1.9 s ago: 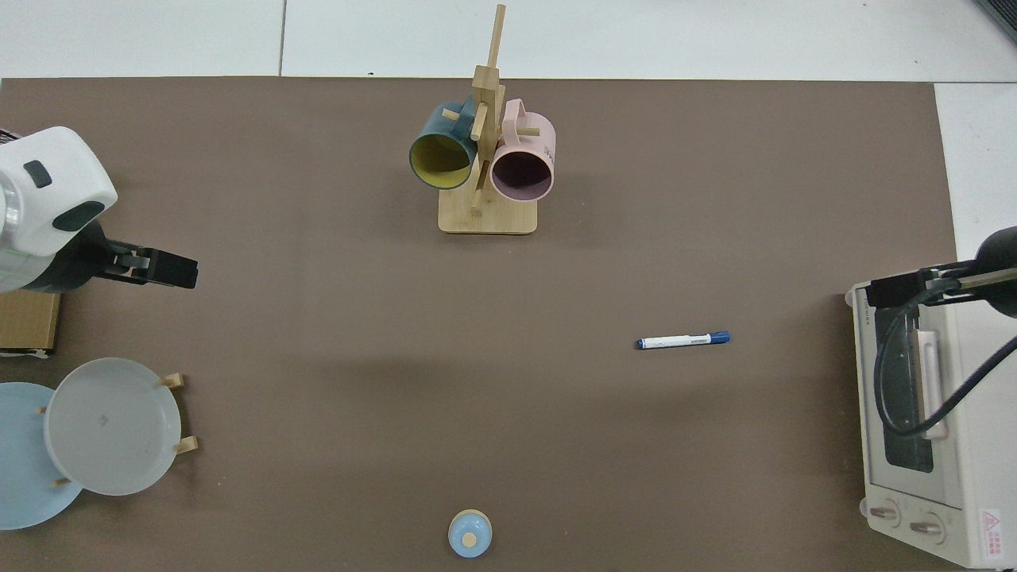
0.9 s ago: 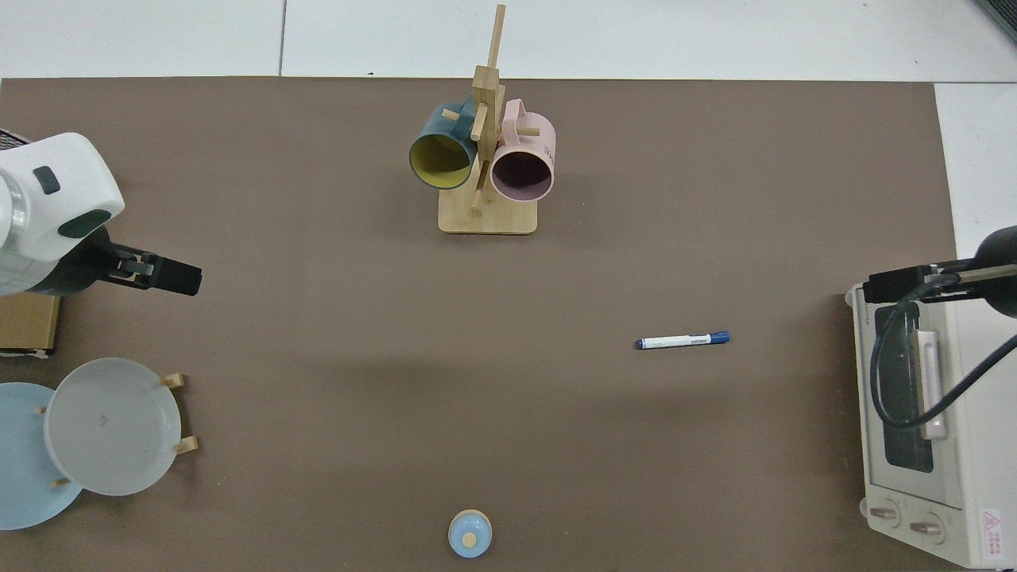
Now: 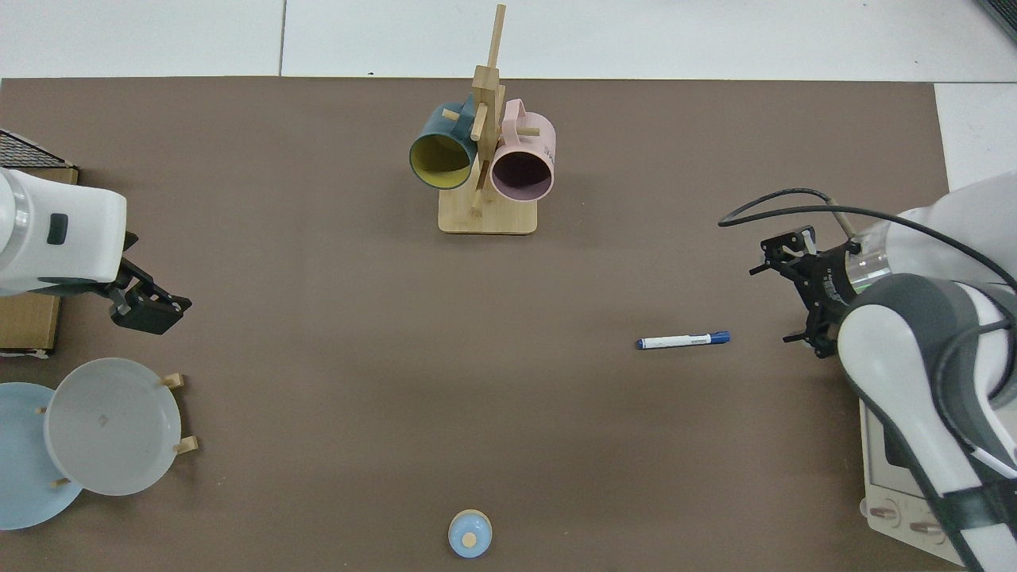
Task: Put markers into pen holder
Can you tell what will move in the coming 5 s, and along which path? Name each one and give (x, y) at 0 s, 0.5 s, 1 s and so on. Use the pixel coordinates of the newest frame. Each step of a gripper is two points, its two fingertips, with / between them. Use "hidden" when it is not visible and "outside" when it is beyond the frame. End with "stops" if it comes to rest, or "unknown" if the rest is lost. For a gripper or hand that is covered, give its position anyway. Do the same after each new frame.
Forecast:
white marker with blue cap: (683, 340) (683, 340) (683, 340) (682, 339) (672, 328) (627, 297) (536, 287) (441, 314) (428, 315) (430, 312) (393, 313)
robot's left gripper: (181, 307)/(130, 246) (179, 314)/(145, 244) (194, 311)/(175, 235) (201, 311)/(185, 236) (203, 312)/(188, 236) (242, 316)/(231, 240) (326, 329)/(313, 254) (400, 344)/(388, 271) (407, 334)/(399, 290) (408, 321)/(406, 307) (403, 322)/(400, 309)
robot's right gripper: (784, 336)/(753, 274) (713, 346)/(703, 288) (708, 367)/(701, 313) (706, 362)/(701, 323) (699, 343)/(697, 333) (651, 294)/(650, 283) (557, 294)/(556, 282) (461, 324)/(461, 311) (454, 324)/(455, 312) (457, 323)/(457, 305) (508, 348)/(494, 282)

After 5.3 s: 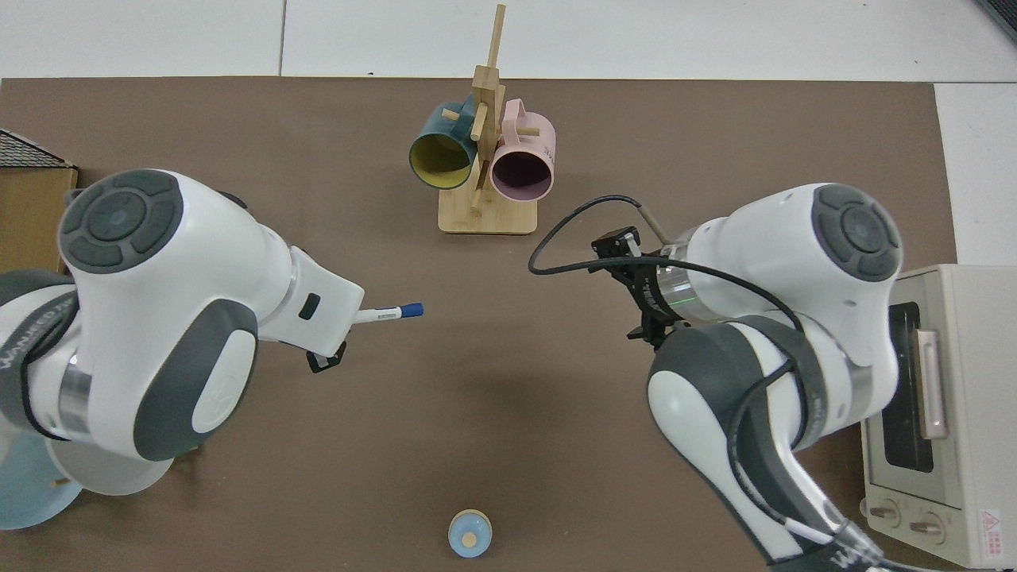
white marker with blue cap: (367, 315) (197, 287) hidden hidden hidden hidden hidden hidden hidden hidden hidden
robot's left gripper: (339, 330)/(335, 317) (166, 307)/(160, 295) outside outside outside outside outside outside (77, 262)/(33, 204) (141, 268)/(72, 237) (154, 254)/(69, 252)
robot's right gripper: (636, 330)/(601, 271) (868, 299)/(799, 269) (987, 276)/(901, 276) (1003, 280)/(913, 280) (990, 287)/(901, 288) (977, 316)/(889, 318) stops

